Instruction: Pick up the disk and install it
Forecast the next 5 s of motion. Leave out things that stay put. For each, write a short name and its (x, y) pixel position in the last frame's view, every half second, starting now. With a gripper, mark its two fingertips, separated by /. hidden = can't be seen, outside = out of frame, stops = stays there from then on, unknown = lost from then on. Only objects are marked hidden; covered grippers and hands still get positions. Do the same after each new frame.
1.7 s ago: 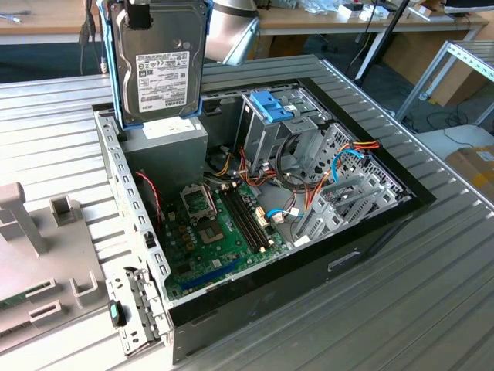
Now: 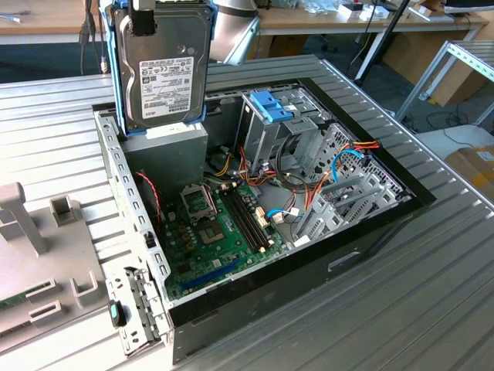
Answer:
hard disk in blue caddy: (161, 67) (161, 67) (162, 69) (164, 72) (166, 74) (166, 74) (166, 75) (167, 76) (170, 80) stops
gripper: (137, 22)/(146, 35) (137, 22)/(146, 36) (138, 23)/(147, 37) (140, 27)/(149, 40) (141, 30)/(151, 43) (142, 30)/(151, 44) (142, 30)/(151, 44) (143, 31)/(153, 45) (145, 35)/(155, 50) stops

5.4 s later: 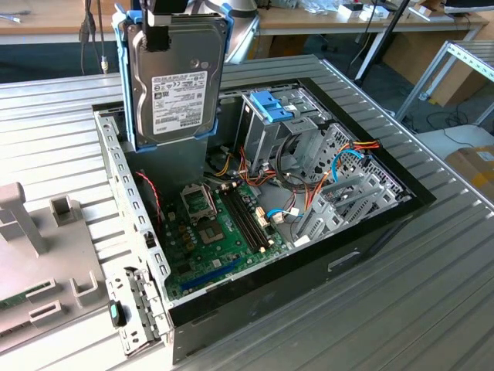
hard disk in blue caddy: (174, 81) (177, 81) (179, 82) (181, 83) (185, 91) (193, 93) (209, 91) (228, 88) (232, 88) (232, 88) (236, 92)
gripper: (150, 36)/(161, 51) (154, 36)/(165, 50) (155, 36)/(165, 51) (157, 40)/(168, 55) (163, 48)/(174, 63) (170, 49)/(181, 64) (191, 47)/(203, 62) (210, 46)/(223, 60) (214, 46)/(226, 60) (214, 46)/(226, 60) (217, 49)/(230, 64)

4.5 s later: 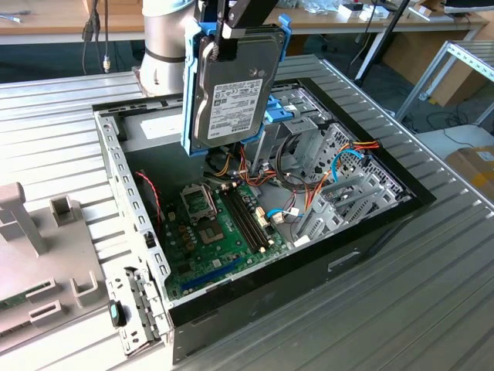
hard disk in blue caddy: (232, 88) (236, 92) (240, 97) (241, 98) (242, 99) (242, 99) (252, 98) (260, 99) (263, 102) (266, 105) (269, 108)
gripper: (214, 46)/(226, 60) (217, 49)/(230, 64) (222, 54)/(235, 69) (224, 57)/(237, 72) (224, 57)/(237, 72) (226, 57)/(239, 72) (238, 56)/(252, 70) (244, 55)/(258, 70) (245, 56)/(259, 71) (251, 63)/(266, 78) (254, 65)/(268, 81)

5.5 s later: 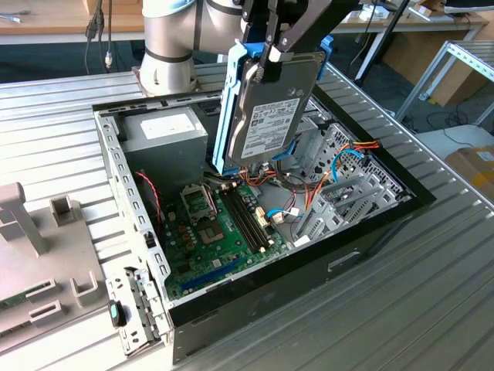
hard disk in blue caddy: (269, 108) (270, 108) (274, 107) (283, 105) (288, 105) (292, 104) (296, 103) (299, 103) (305, 104) (312, 106) (316, 105)
gripper: (254, 65)/(268, 81) (254, 65)/(269, 81) (261, 65)/(276, 80) (271, 64)/(286, 78) (278, 63)/(293, 77) (281, 62)/(296, 77) (281, 62)/(296, 77) (290, 61)/(305, 76) (298, 65)/(313, 79) (303, 64)/(318, 79) (310, 64)/(326, 78)

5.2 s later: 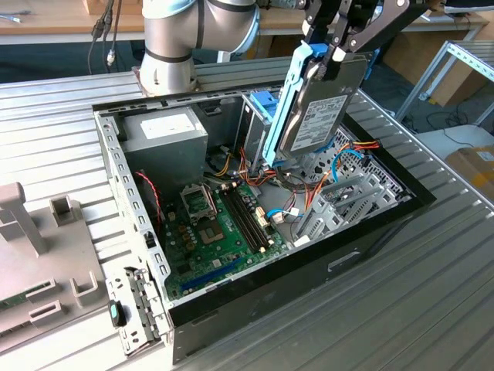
hard disk in blue caddy: (318, 104) (318, 104) (320, 104) (323, 104) (327, 104) (328, 104) (328, 104) (328, 104) (330, 103) (332, 103) (335, 102)
gripper: (310, 64)/(326, 78) (311, 64)/(326, 78) (313, 63)/(329, 77) (320, 62)/(336, 76) (321, 64)/(337, 77) (322, 64)/(337, 78) (322, 64)/(337, 78) (322, 64)/(338, 78) (325, 63)/(341, 77) stops

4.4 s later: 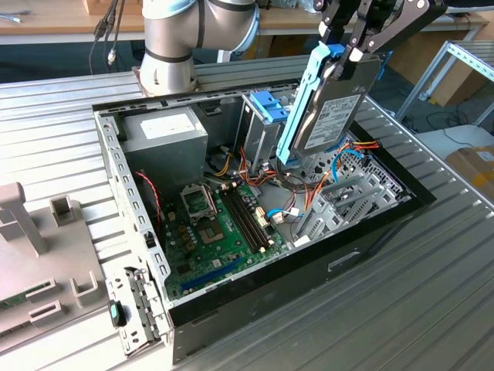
hard disk in blue caddy: (332, 103) (334, 102) (338, 103) (344, 109) (349, 114) (349, 114) (349, 115) (350, 115) (352, 117) (354, 119) (355, 120)
gripper: (326, 63)/(341, 77) (326, 63)/(342, 77) (333, 64)/(349, 78) (342, 72)/(359, 87) (345, 75)/(362, 89) (345, 75)/(362, 90) (345, 75)/(362, 90) (346, 76)/(363, 90) (346, 76)/(363, 91) (349, 79)/(366, 94) (351, 80)/(368, 95)

